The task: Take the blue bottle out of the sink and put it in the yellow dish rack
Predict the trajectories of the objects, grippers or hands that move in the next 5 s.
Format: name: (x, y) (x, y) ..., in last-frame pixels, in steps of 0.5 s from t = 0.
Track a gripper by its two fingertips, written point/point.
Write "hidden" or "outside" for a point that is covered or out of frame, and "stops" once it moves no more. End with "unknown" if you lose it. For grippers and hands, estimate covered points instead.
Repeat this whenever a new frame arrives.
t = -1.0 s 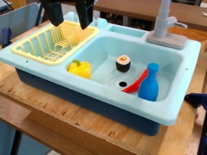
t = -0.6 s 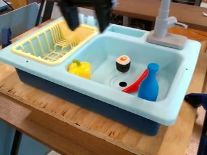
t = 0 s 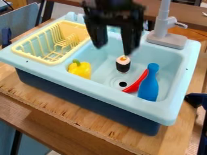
blue bottle: (149, 86) (149, 86) (149, 86) (149, 86) (147, 85) (143, 83) (139, 81) (95, 25) (45, 8) (31, 14) (44, 28)
black robot gripper: (100, 48)/(128, 55) (115, 59)/(142, 68) (126, 59)/(155, 69) (129, 65)/(156, 76) (132, 68)/(156, 79) (134, 67)/(152, 75) (136, 66)/(147, 72) outside outside outside (28, 11)/(38, 8)

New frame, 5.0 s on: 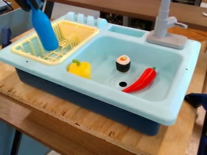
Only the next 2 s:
blue bottle: (44, 28) (50, 39) (50, 46) (50, 48) (51, 48)
black robot gripper: (28, 11)/(38, 8) (36, 24)/(47, 23) (39, 36)/(49, 35) (36, 34)/(50, 34) (29, 23)/(52, 25)

